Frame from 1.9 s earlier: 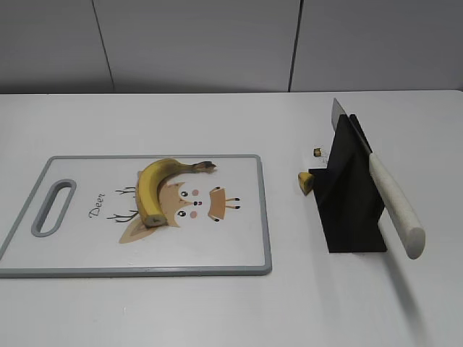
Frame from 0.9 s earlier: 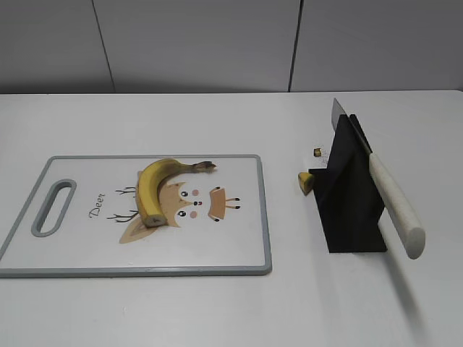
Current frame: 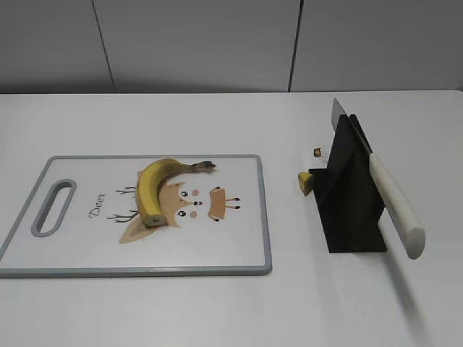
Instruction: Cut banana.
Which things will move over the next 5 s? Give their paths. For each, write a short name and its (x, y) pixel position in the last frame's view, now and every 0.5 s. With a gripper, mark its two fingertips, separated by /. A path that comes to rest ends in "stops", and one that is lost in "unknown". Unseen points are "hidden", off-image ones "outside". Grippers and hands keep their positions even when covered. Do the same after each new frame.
white-handled knife: (375, 168) (375, 168) (375, 168) (375, 168) (375, 168) (375, 168) (375, 168) (375, 168) (378, 164) (385, 150) (369, 117)
robot's right gripper: outside outside outside (404, 188)/(462, 177) (384, 215)/(437, 202) (374, 239)/(418, 228) (380, 237)/(408, 233) (390, 236)/(407, 234) (391, 226)/(407, 225) (399, 200)/(416, 199) (404, 153)/(421, 152)

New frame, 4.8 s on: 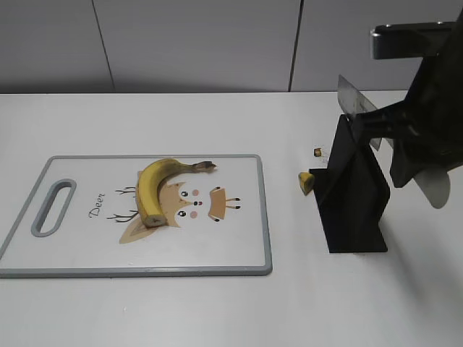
white-handled knife: (389, 134) (349, 98) (309, 62) (261, 72) (207, 111) (182, 128) (170, 130) (167, 131) (166, 148) (170, 172) (176, 185)
robot's left gripper: outside outside outside outside outside (74, 109)/(82, 152) (80, 124)/(85, 158) (87, 144)/(87, 145) (98, 163)/(98, 164) (111, 191)/(111, 191) (119, 203)/(119, 204)
robot's right gripper: (401, 182)/(418, 181) (404, 110)/(422, 109) (381, 77)/(393, 70) (323, 104)/(326, 94) (285, 125)/(284, 115) (268, 132)/(267, 122) (253, 141)/(251, 131) (248, 137)/(247, 127) (252, 160)/(251, 151) (252, 186)/(251, 178) (252, 197)/(252, 189)

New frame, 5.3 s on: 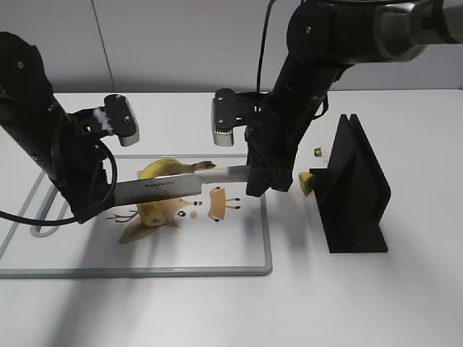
white-handled knife: (176, 185) (176, 187) (177, 192) (179, 197) (180, 203) (180, 203) (180, 198) (180, 192) (178, 180) (174, 162) (179, 157)
robot's left gripper: (119, 200)/(119, 201) (120, 202)/(120, 203) (121, 207)/(121, 207) (126, 219)/(126, 220) (126, 220)/(126, 221) (126, 224)/(126, 225) (126, 223)/(126, 224) (126, 213)/(127, 214) (118, 193)/(118, 194) (110, 168)/(111, 175) (94, 90)/(109, 136)
robot's right gripper: (251, 193)/(250, 185) (252, 194)/(251, 186) (252, 202)/(251, 194) (252, 212)/(252, 203) (252, 217)/(252, 208) (252, 216)/(252, 207) (252, 215)/(252, 206) (255, 206)/(255, 197) (253, 190)/(253, 181) (257, 176)/(256, 167) (258, 163)/(257, 154)

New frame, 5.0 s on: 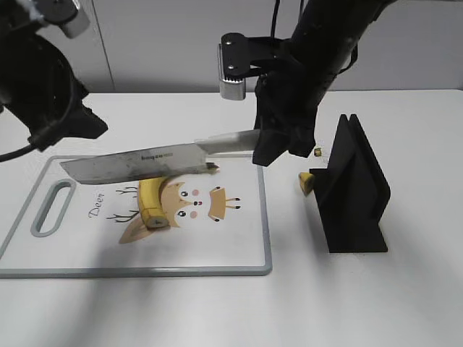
white-handled knife: (179, 157) (190, 111) (230, 70) (277, 57) (365, 41) (431, 25) (433, 51) (407, 109) (391, 134) (380, 153) (376, 157)
robot's left gripper: (94, 90)/(109, 136) outside/(27, 61) outside outside outside stops
robot's right gripper: (258, 163)/(257, 154) (264, 134)/(266, 126) (280, 107)/(288, 102) (310, 97)/(323, 95) (368, 121)/(383, 121) outside outside (432, 174)/(449, 173) (404, 183)/(420, 183) (392, 199)/(408, 199) (384, 210)/(399, 209)

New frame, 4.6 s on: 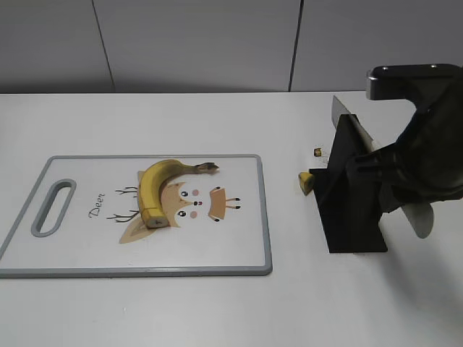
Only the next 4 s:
robot's right gripper: (389, 206)/(405, 205) (385, 209)/(400, 209) (372, 204)/(404, 203) (364, 186)/(424, 178) (427, 205)/outside outside outside outside outside

